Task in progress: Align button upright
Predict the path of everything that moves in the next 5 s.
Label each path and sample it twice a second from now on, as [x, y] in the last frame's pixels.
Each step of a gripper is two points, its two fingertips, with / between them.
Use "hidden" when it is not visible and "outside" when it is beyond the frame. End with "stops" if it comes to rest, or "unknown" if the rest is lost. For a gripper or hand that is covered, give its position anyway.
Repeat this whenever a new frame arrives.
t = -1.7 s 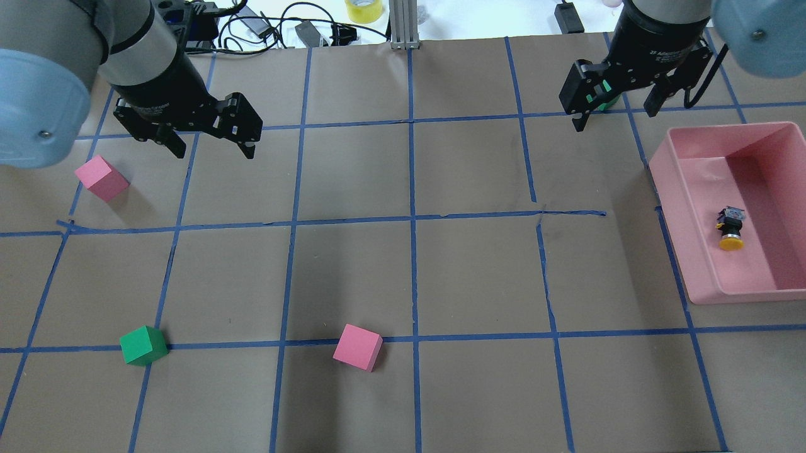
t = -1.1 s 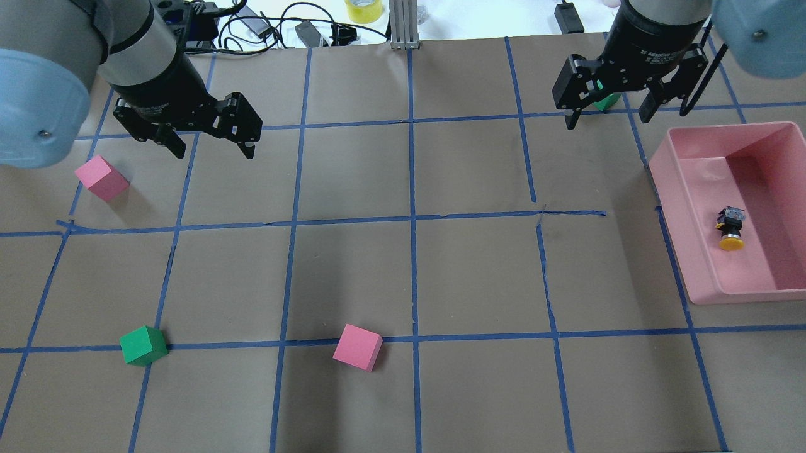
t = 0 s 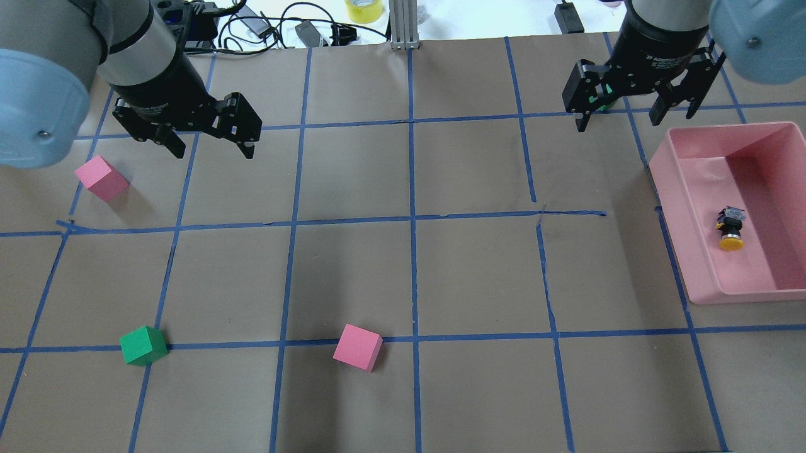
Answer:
robot's right gripper: [583, 127]/[651, 121] [695, 134]/[765, 125] [752, 164]/outside [737, 183]/[792, 178] [716, 204]/[767, 201] [704, 216]/[753, 214] [707, 222]/[742, 221] [734, 217]/[737, 217] [758, 198]/[758, 198] [731, 222]/[757, 219] [718, 223]/[763, 213]

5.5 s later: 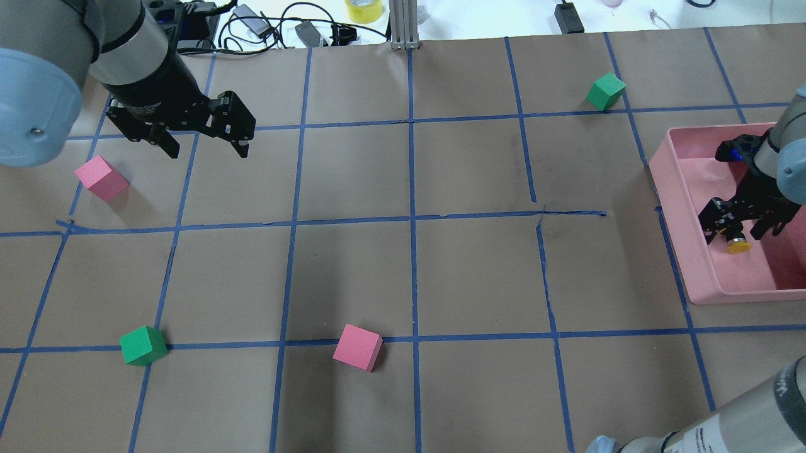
yellow and black push button: [733, 232] [730, 232] [739, 220] [762, 193] [764, 162] [656, 126] [526, 129] [446, 147] [415, 158] [405, 162] [395, 166]
robot's right gripper: [707, 240]/[754, 235] [708, 250]/[744, 248] [727, 241]/[747, 239] [754, 212]/[777, 210] [757, 181]/[781, 179] [647, 144]/[669, 138] [507, 144]/[526, 138] [433, 167]/[450, 162] [397, 176]/[414, 171] [386, 183]/[403, 178] [375, 181]/[413, 171]

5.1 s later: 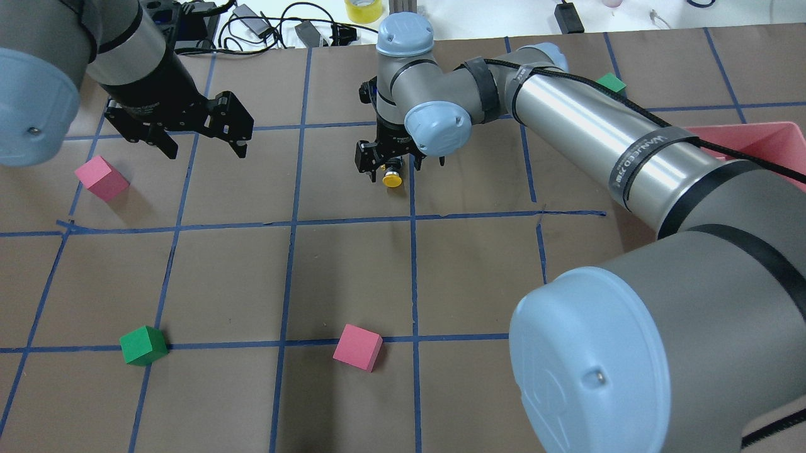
robot's left gripper: [179, 155]/[242, 153] [190, 161]/[252, 160] [249, 164]/[305, 164] [306, 165]/[357, 165] [338, 180]/[382, 180] [359, 184]/[400, 185] [371, 177]/[411, 178] [377, 171]/[415, 172] [378, 172]/[415, 174] [381, 174]/[413, 176] [385, 175]/[409, 176]
robot's right gripper: [375, 179]/[416, 168] [423, 160]/[469, 149] [515, 138]/[570, 134] [569, 122]/[629, 123] [574, 118]/[637, 120] [577, 114]/[642, 116] [577, 114]/[642, 115] stops

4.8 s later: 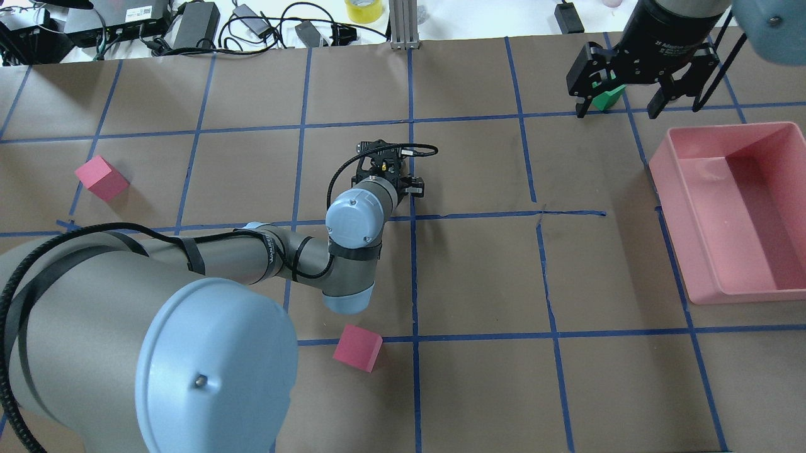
yellow and black push button: [393, 167] hidden hidden [382, 152] [367, 171] [363, 166] [360, 161] [375, 172] [403, 189] [415, 198] [413, 201]
robot's left gripper: [384, 175]/[410, 176] [388, 170]/[406, 172] [387, 155]/[406, 156] [374, 154]/[393, 156] [358, 180]/[378, 179] [354, 170]/[374, 166] [353, 166]/[372, 161] [350, 174]/[368, 167] [396, 197]/[414, 186] [411, 205]/[428, 194] [408, 207]/[424, 197]

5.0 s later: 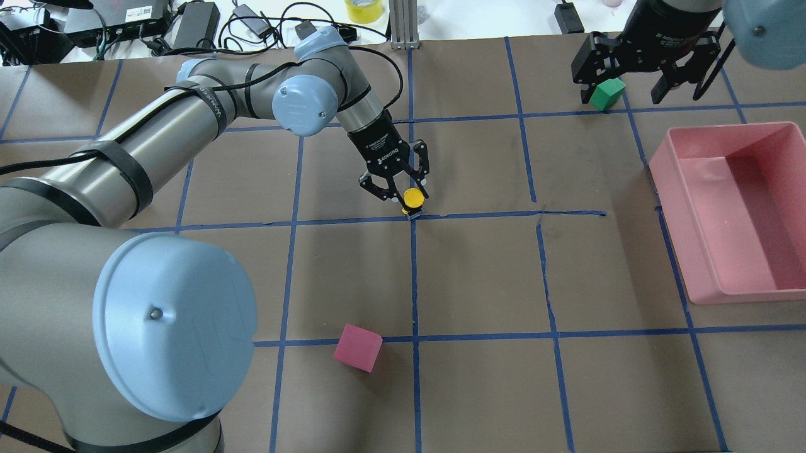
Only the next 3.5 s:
robot's left gripper: [408, 207]/[425, 197] [404, 209]/[429, 193] [368, 188]/[413, 166] [299, 159]/[356, 146] [247, 154]/[310, 152] [229, 137]/[292, 139] [197, 137]/[261, 136] [194, 139]/[259, 138]
robot's right gripper: [585, 98]/[650, 99] [586, 98]/[651, 99] [586, 99]/[651, 100] [586, 98]/[651, 98] [585, 96]/[650, 96] [600, 97]/[667, 95] [599, 101]/[666, 98] [595, 116]/[660, 113]

